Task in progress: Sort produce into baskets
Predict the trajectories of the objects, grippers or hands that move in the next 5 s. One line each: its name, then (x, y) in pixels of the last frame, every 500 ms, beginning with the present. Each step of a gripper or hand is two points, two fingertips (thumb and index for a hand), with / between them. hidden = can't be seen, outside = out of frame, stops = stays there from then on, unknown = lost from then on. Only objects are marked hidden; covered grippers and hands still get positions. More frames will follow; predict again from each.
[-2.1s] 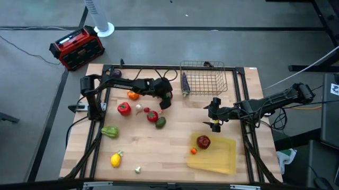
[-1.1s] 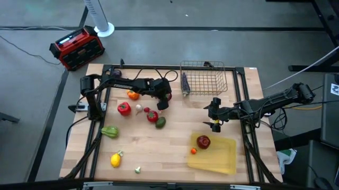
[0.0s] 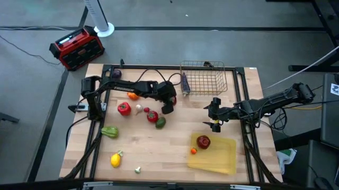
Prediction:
large red tomato: (171, 100) (180, 118) (185, 127) (184, 126) (185, 127) (184, 126) (184, 126) (185, 125) (186, 125) (187, 125) (189, 125)
robot's left gripper: (173, 97)/(174, 104) (181, 111)/(182, 118) (183, 124)/(183, 132) (183, 123)/(183, 131) (184, 122)/(184, 130) (184, 121)/(185, 129) (184, 116)/(185, 129) (185, 118)/(186, 131) (186, 118)/(185, 131) (187, 121)/(187, 130) (187, 121)/(187, 130)

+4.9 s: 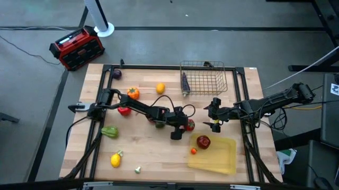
large red tomato: (189, 125) (190, 124) (192, 136) (195, 149) (197, 151) (196, 156) (196, 160) stops
small orange-red fruit: (194, 151) (194, 151) (194, 151) hidden hidden (194, 144) stops
robot's left gripper: (187, 121)/(187, 130) (189, 120)/(188, 129) (191, 132)/(189, 142) (194, 147)/(191, 158) (196, 146)/(194, 156) (196, 144)/(194, 156) (198, 139)/(195, 154) (189, 115)/(188, 129) (170, 84)/(175, 94) (159, 79)/(168, 85) (158, 83)/(167, 90)

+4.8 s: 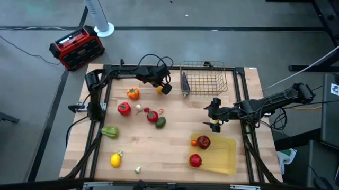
yellow-orange lemon: (160, 88) (160, 88) (164, 89) (168, 91) (177, 103) (187, 123) (196, 140) (195, 141) (195, 145) stops
robot's left gripper: (158, 82)/(167, 89) (157, 86)/(166, 92) (158, 87)/(165, 92) (164, 88)/(169, 93) (182, 110)/(186, 117) (194, 127)/(196, 136) (197, 140)/(199, 147) (196, 140)/(199, 147) (197, 139)/(199, 149) (197, 135)/(196, 144) (172, 114)/(175, 125)
robot's right gripper: (203, 122)/(204, 110) (203, 122)/(204, 110) (203, 122)/(204, 110) (203, 122)/(204, 110) (198, 118)/(201, 106) (196, 114)/(198, 100) stops

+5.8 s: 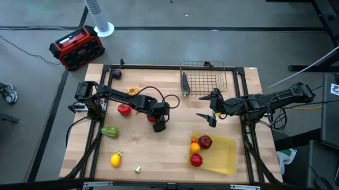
green avocado: (160, 122) (160, 122) (160, 122) (174, 126) (191, 130) (198, 136) stops
person's hand: outside outside outside outside outside outside outside outside (3, 51)/(8, 52) (15, 51)/(21, 52) (33, 64)/(31, 67)
robot's left gripper: (161, 114)/(164, 125) (160, 116)/(163, 126) (160, 116)/(162, 124) (170, 118)/(172, 125) (191, 125)/(193, 131) (197, 135)/(198, 141) (198, 136)/(199, 143) (197, 134)/(199, 144) (198, 134)/(199, 144) (198, 127)/(199, 137) (186, 113)/(188, 124)

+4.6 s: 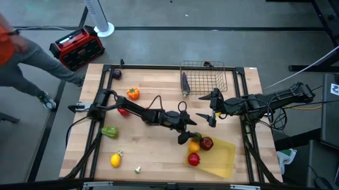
small pink radish: hidden hidden hidden hidden hidden hidden (184, 98) (186, 83) hidden hidden hidden
person's hand: (18, 51)/(24, 52) (37, 67)/(32, 71) outside outside outside outside outside outside outside outside outside
robot's left gripper: (197, 124)/(198, 135) (183, 112)/(185, 123) (164, 104)/(168, 113) (160, 106)/(164, 112) (160, 107)/(162, 112) (162, 109)/(163, 111) (181, 102)/(182, 104) (188, 80)/(190, 83) (186, 73)/(187, 76) (183, 69)/(187, 75) (164, 77)/(167, 83)

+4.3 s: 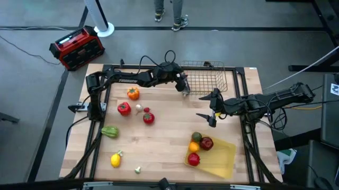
red tomato with green stem: (149, 118) (149, 118) (149, 118) (149, 118) (149, 118) (149, 118) (149, 118) (149, 118) (149, 118) (150, 118) (159, 118)
person's hand: outside outside outside outside outside outside outside (236, 4)/(233, 6) (275, 25)/(271, 28) (308, 40)/(308, 43) (317, 41)/(322, 43)
robot's left gripper: (184, 71)/(188, 76) (172, 71)/(176, 77) (161, 82)/(165, 90) (151, 100)/(153, 109) (147, 110)/(148, 119) (148, 112)/(150, 121) (146, 112)/(148, 121) (147, 110)/(150, 122) (147, 114)/(150, 125) (147, 115)/(151, 125) (156, 116)/(159, 125)

